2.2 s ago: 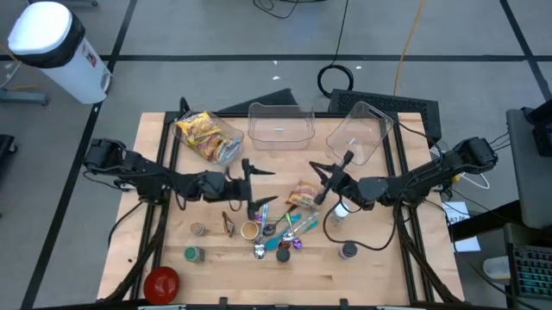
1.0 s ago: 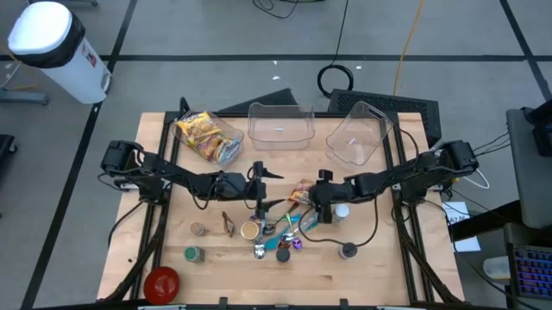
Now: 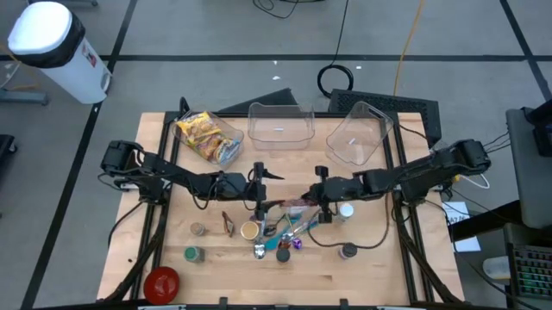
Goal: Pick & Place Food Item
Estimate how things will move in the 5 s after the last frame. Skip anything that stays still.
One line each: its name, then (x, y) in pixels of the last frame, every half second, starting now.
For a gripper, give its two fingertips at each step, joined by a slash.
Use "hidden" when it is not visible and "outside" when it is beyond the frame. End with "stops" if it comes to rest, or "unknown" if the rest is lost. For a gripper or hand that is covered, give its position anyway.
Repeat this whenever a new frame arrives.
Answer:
red and orange snack bag: (297, 205) (296, 203) (296, 202) (294, 201) (294, 201) (283, 184) (248, 149) (226, 132) (223, 133) stops
robot's left gripper: (284, 179)/(285, 200) (286, 186)/(284, 208) (286, 188)/(284, 210) (287, 188)/(286, 207) (287, 196)/(287, 199) (275, 181)/(275, 181) (242, 146)/(242, 146) (218, 130)/(218, 130) (213, 136)/(213, 136) (208, 141)/(209, 142) (210, 142)/(212, 143)

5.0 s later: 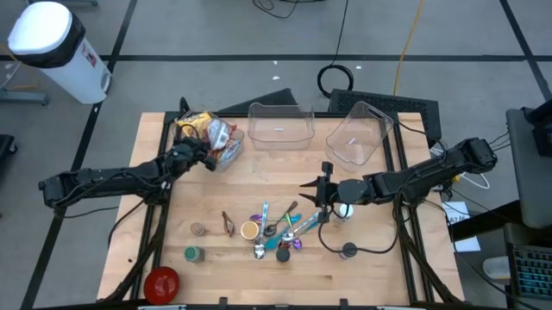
robot's left gripper: (210, 142)/(212, 143) (214, 142)/(223, 150) (204, 138)/(215, 145) (204, 134)/(215, 142) (213, 139)/(221, 147) (226, 153)/(228, 164) stops
robot's right gripper: (299, 193)/(300, 187) (299, 193)/(300, 187) (299, 193)/(300, 187) (299, 193)/(300, 187) (302, 197)/(302, 190) (306, 206)/(306, 199) (306, 206)/(306, 199) (311, 250)/(306, 240) (322, 229)/(322, 210) (353, 218)/(357, 202) (353, 229)/(356, 214)

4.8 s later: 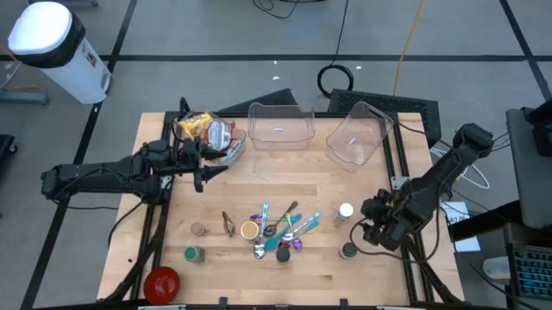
white-capped bottle: (343, 214) (343, 214) (342, 213) (341, 210) (339, 208) (338, 199) (334, 199) (305, 187) (296, 175) (294, 179) (292, 181)
robot's left gripper: (228, 155)/(229, 167) (228, 155)/(229, 167) (228, 155)/(229, 167) (228, 155)/(229, 167) (228, 155)/(229, 167) (228, 155)/(229, 167) (228, 152)/(230, 163) (252, 150)/(254, 162) (286, 156)/(286, 170) (294, 163)/(294, 176) (295, 174)/(293, 188)
robot's right gripper: (358, 223)/(363, 209) (350, 223)/(354, 209) (342, 218)/(346, 203) (339, 221)/(341, 207) (334, 218)/(337, 204) (332, 208)/(336, 199) (328, 205)/(331, 195) (301, 198)/(302, 187) (295, 185)/(296, 175) stops

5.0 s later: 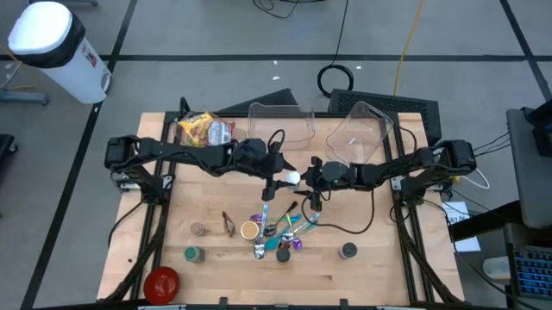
white-capped bottle: (292, 181) (292, 180) (292, 179) (292, 179) (292, 180) (291, 181) (289, 176) (275, 134) (267, 110) (264, 109) (260, 113)
robot's left gripper: (295, 174)/(293, 188) (293, 170)/(293, 184) (295, 173)/(294, 185) (296, 166)/(297, 189) (295, 165)/(296, 184) (294, 171)/(295, 184) (293, 168)/(293, 180) (275, 122)/(279, 134) (263, 98)/(270, 104) (262, 101)/(269, 108) (257, 105)/(265, 111)
robot's right gripper: (293, 188)/(294, 178) (291, 188)/(292, 178) (291, 189)/(292, 178) (292, 189)/(292, 178) (292, 191)/(292, 180) (292, 192)/(292, 182) (297, 194)/(297, 180) (307, 189)/(307, 174) (306, 184)/(307, 168) (306, 183)/(307, 167) (306, 178)/(308, 163)

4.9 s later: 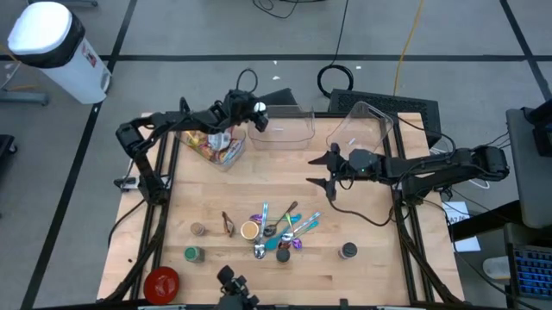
robot's left gripper: (258, 105)/(265, 111) (255, 107)/(263, 113) (254, 107)/(264, 113) (255, 106)/(263, 113) (248, 100)/(258, 108) (247, 120)/(254, 132) (225, 132)/(229, 145) (224, 138)/(227, 152) stops
robot's right gripper: (306, 178)/(308, 163) (306, 178)/(308, 163) (306, 178)/(308, 163) (306, 178)/(308, 163) (306, 178)/(308, 163) (306, 178)/(308, 164) (307, 179)/(309, 165) (314, 214)/(307, 199) (340, 246)/(328, 232) (357, 239)/(354, 227) (356, 237)/(355, 226)

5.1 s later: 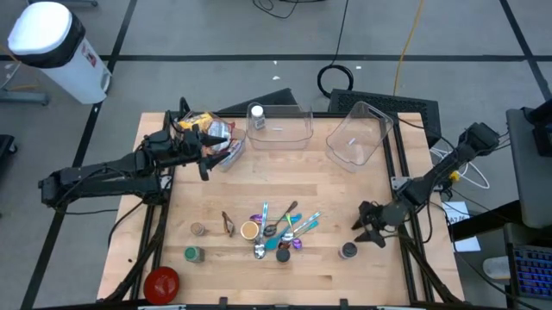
black-capped purple bottle: (348, 251) (348, 251) (342, 257) (336, 263) (332, 266) (328, 264) (323, 248) (314, 211) (305, 174) (302, 183) (303, 183)
robot's left gripper: (228, 140)/(231, 153) (228, 140)/(231, 153) (228, 140)/(231, 152) (228, 140)/(231, 153) (228, 140)/(231, 153) (228, 140)/(231, 153) (228, 140)/(231, 153) (237, 145)/(239, 156) (273, 149)/(275, 162) (298, 169)/(298, 183) (307, 171)/(307, 185)
robot's right gripper: (356, 238)/(354, 227) (358, 247)/(352, 236) (352, 253)/(348, 244) (340, 254)/(336, 241) (337, 273)/(330, 255) (331, 282)/(323, 263) (321, 269)/(317, 259) (309, 225)/(307, 214) (300, 185)/(300, 177) (297, 194)/(297, 185) (297, 193)/(297, 184)

